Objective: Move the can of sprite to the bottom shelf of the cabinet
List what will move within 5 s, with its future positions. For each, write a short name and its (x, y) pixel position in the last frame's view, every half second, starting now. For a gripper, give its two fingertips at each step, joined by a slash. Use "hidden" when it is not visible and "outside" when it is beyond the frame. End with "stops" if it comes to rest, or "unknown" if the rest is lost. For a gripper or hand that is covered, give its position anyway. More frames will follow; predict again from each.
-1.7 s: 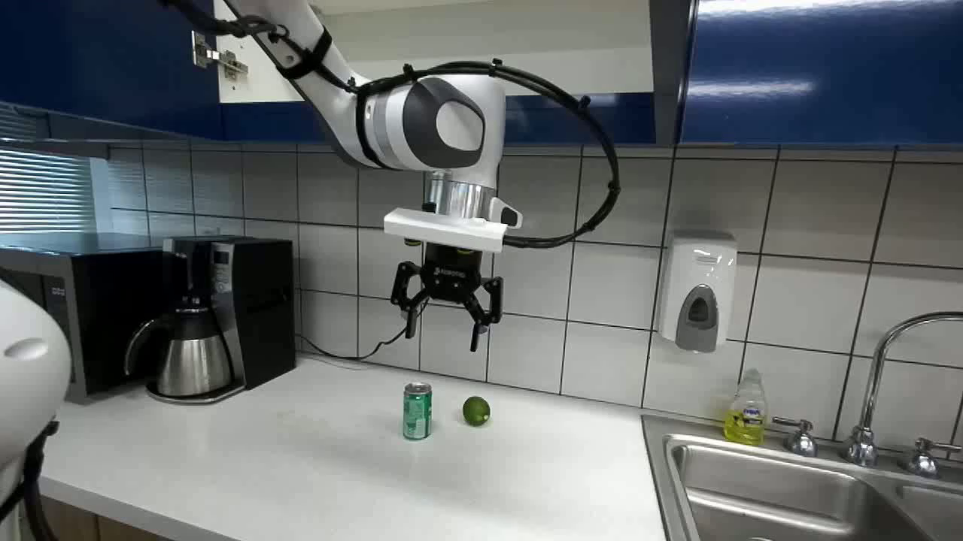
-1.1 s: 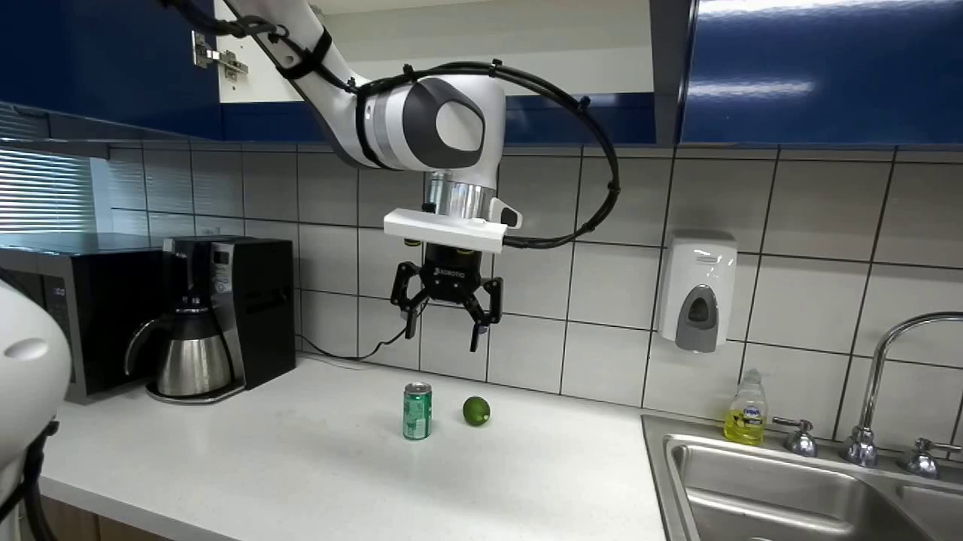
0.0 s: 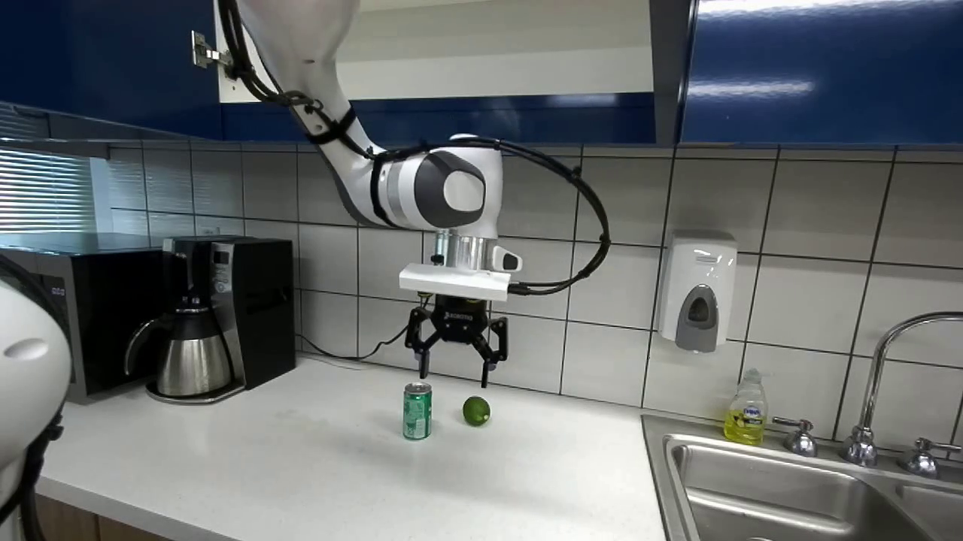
gripper: (483, 385)/(427, 378) (468, 404)/(416, 402) (457, 419)/(408, 419) (449, 416)/(403, 416) (443, 408)/(399, 408) (440, 407)/(396, 407) (438, 405)/(395, 406) (440, 405)/(397, 406) (438, 406)/(399, 408) stops

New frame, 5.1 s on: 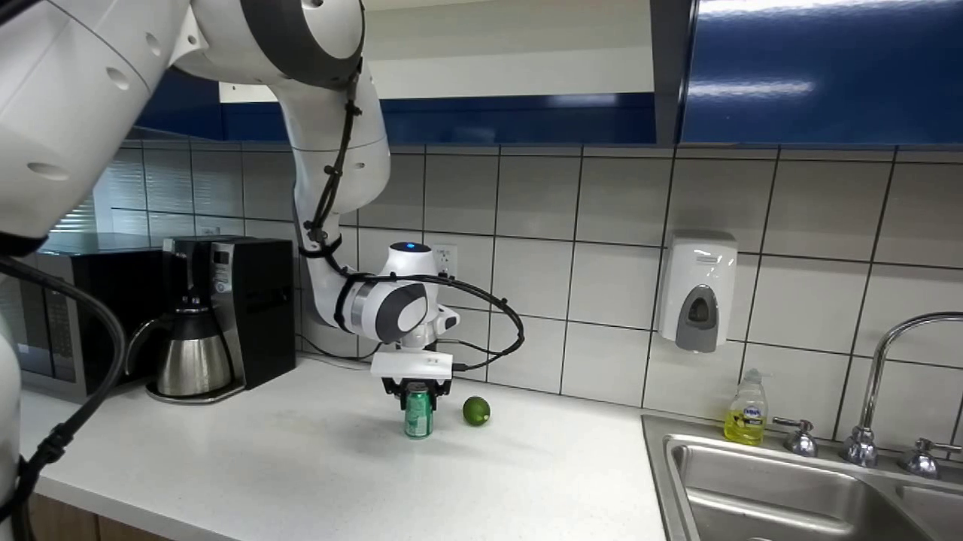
green Sprite can: (418, 410) (423, 398) (418, 382) (413, 366) (408, 348) (398, 321) (389, 294) (381, 260) (378, 218) (380, 177) (379, 151)
gripper: (433, 407)/(405, 408) (437, 396)/(409, 397) (439, 379)/(411, 381) (434, 367)/(404, 369) (425, 347)/(394, 348) (418, 324)/(385, 325) (409, 296)/(374, 298) (401, 257)/(364, 259) (399, 215)/(363, 217) (402, 175)/(366, 178) (400, 149)/(364, 151)

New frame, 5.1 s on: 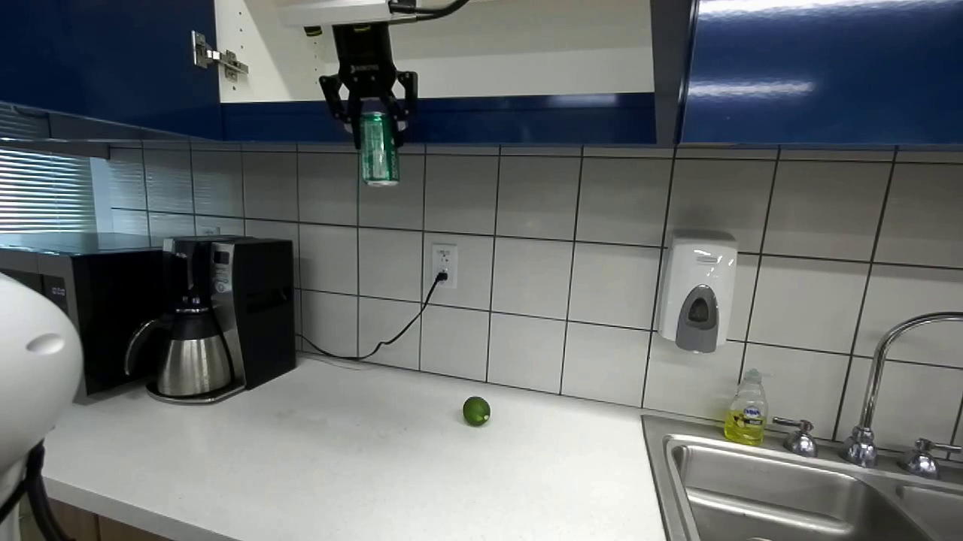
green Sprite can: (379, 147) (374, 128) (370, 107) (371, 87) (373, 68) (376, 49) (384, 42) (392, 52) (398, 68) stops
gripper: (400, 147)/(364, 149) (394, 128)/(358, 130) (391, 104)/(356, 106) (391, 82)/(357, 85) (392, 65)/(358, 67) (396, 46)/(363, 49) (401, 39)/(370, 43) (409, 50)/(379, 53) (415, 68)/(386, 70) (417, 70)/(388, 72) (423, 66)/(381, 69)

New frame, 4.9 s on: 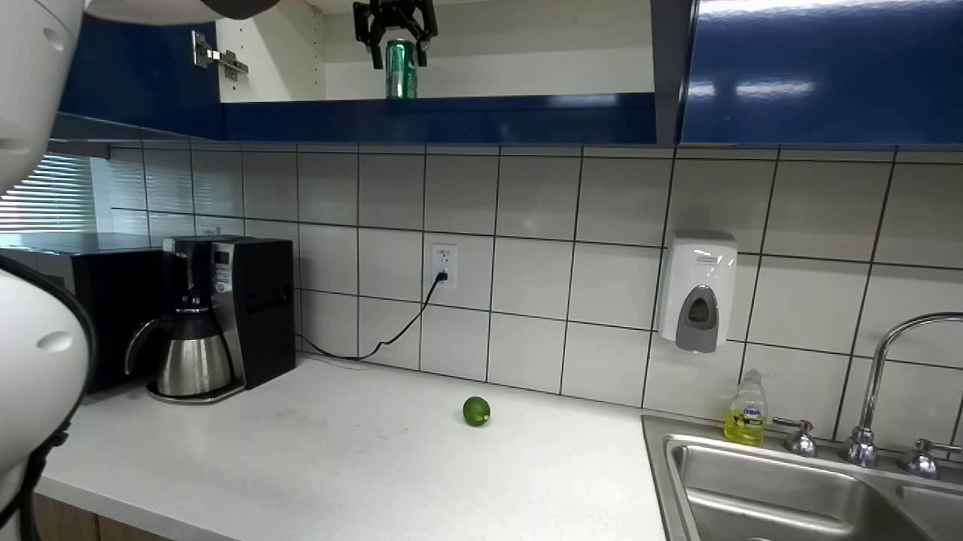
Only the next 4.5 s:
gripper: (423, 66)/(381, 69) (424, 63)/(382, 66) (424, 58)/(382, 61) (429, 48)/(384, 51) (433, 63)/(385, 65) (426, 67)/(374, 68) (411, 86)/(352, 84) (391, 155)/(329, 150) (381, 210)/(319, 204) (380, 209)/(318, 203)

